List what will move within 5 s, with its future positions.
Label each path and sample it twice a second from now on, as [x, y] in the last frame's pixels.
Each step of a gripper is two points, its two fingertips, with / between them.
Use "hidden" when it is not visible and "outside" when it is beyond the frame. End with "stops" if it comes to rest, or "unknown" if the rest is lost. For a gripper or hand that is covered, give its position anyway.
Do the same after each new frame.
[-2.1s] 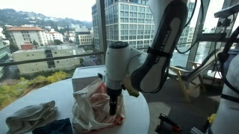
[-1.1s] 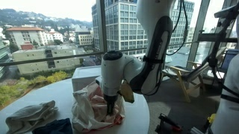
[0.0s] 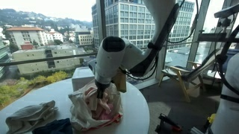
pale peach cloth: [99, 102] [97, 104] [98, 105] [98, 105] [97, 104] [97, 103] [97, 104] [97, 104] [96, 104] [93, 101] [89, 97]
pink cloth: [107, 112] [107, 112] [107, 113] [108, 113] [108, 113] [108, 114] [108, 115] [108, 117] [107, 117] [102, 112] [97, 102]
gripper: [99, 93]/[99, 95] [95, 93]/[95, 95] [97, 101]/[97, 105] [96, 90]/[94, 101] [105, 91]/[102, 104] [113, 101]/[110, 114] [109, 99]/[107, 112] [110, 109]/[108, 122] [107, 116]/[106, 122] [102, 108]/[102, 109] [96, 97]/[96, 98]

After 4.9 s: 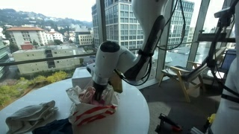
pink cloth: [97, 102] [94, 101] [94, 108] [94, 107] [95, 107] stops
gripper: [97, 98]/[97, 99] [92, 98]/[92, 99] [93, 110]/[94, 111] [92, 106]/[93, 113] [98, 99]/[100, 112] [105, 100]/[108, 113] [105, 102]/[108, 114] [102, 101]/[107, 114] [101, 101]/[106, 113] [103, 106]/[108, 118] [106, 110]/[108, 115]

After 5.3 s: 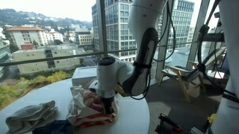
white and red plastic bag: [93, 108] [93, 108] [93, 108] [93, 108] [93, 108] [93, 108] [92, 108] [91, 106] [89, 103] [91, 100] [95, 109]
gripper: [107, 112]/[108, 113] [104, 110]/[104, 111] [103, 108]/[106, 115] [102, 108]/[109, 119] [103, 109]/[109, 120] [104, 113]/[111, 121] [106, 116]/[108, 119] [101, 117]/[101, 117] [95, 106]/[95, 106] [97, 93]/[97, 93] [106, 111]/[106, 112]

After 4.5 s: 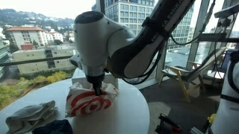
white and red plastic bag: [91, 100] [95, 109] [97, 114] stops
pale peach cloth: hidden [92, 101] [93, 104] [94, 106] [95, 107] [95, 107] hidden [95, 107] stops
pink cloth: hidden [99, 110] [99, 115] [99, 118] stops
dark blue garment: [54, 128] [54, 128] [54, 128] [54, 128] [54, 128] [54, 128] hidden hidden [44, 129] [43, 117] [50, 101]
gripper: [97, 92]/[97, 93] [106, 113]/[106, 113] [105, 125]/[105, 125] [92, 115]/[92, 127] [69, 112]/outside [61, 129]/outside outside outside outside [39, 114]/[38, 117] [60, 68]/[59, 70]

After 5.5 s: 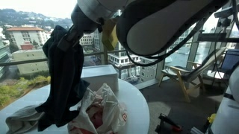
dark blue garment: [63, 82] [79, 79] [95, 62] [108, 60] [120, 52] [110, 56] [100, 59] [91, 71] [82, 86] [88, 97] [91, 106]
gripper: [68, 43]/[67, 45] [89, 40]/[87, 42] [99, 11]/[96, 12] [109, 4]/[107, 6] [123, 5]/[120, 7] [111, 10]/[109, 11] [100, 19]/[98, 21] [71, 32]/[68, 34] [72, 50]/[70, 52] [90, 61]/[89, 63] [101, 78]/[100, 80]

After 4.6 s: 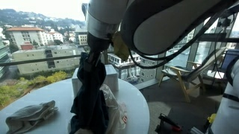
dark blue garment: [89, 99] [91, 108] [93, 114] [93, 119] [91, 121] [89, 120] [89, 119] [89, 119] [89, 121] [89, 123] [88, 125]
gripper: [93, 64]/[92, 66] [100, 81]/[99, 84] [98, 96]/[97, 98] [94, 104]/[94, 106] [93, 116]/[92, 118] [92, 109]/[91, 115] [87, 90]/[83, 104] [75, 99]/[67, 116] [75, 130]/outside outside outside

